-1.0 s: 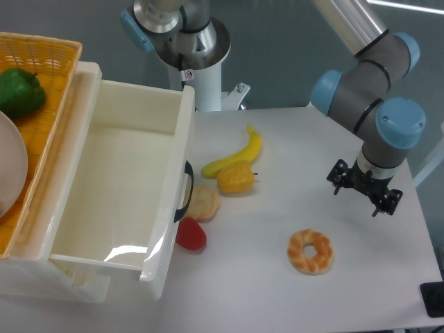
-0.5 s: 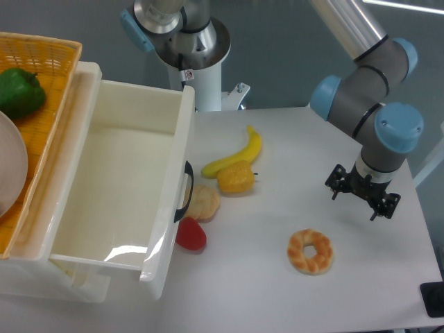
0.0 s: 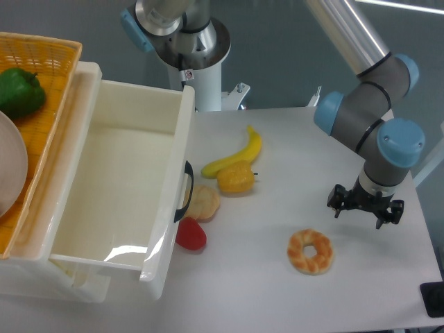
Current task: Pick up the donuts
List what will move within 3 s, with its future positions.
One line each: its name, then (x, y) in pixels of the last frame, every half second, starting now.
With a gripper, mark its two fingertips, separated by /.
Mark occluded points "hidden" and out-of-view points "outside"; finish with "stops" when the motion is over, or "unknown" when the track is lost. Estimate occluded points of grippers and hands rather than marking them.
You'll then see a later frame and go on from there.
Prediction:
orange glazed donut: (310, 251) (310, 251) (310, 251) (311, 251) (319, 249) (322, 247) (342, 233)
gripper: (378, 226)/(339, 216) (375, 239)/(337, 238) (364, 255)/(327, 259) (351, 255)/(317, 257) (340, 256)/(326, 257) (335, 254)/(335, 254) (353, 242)/(353, 242)

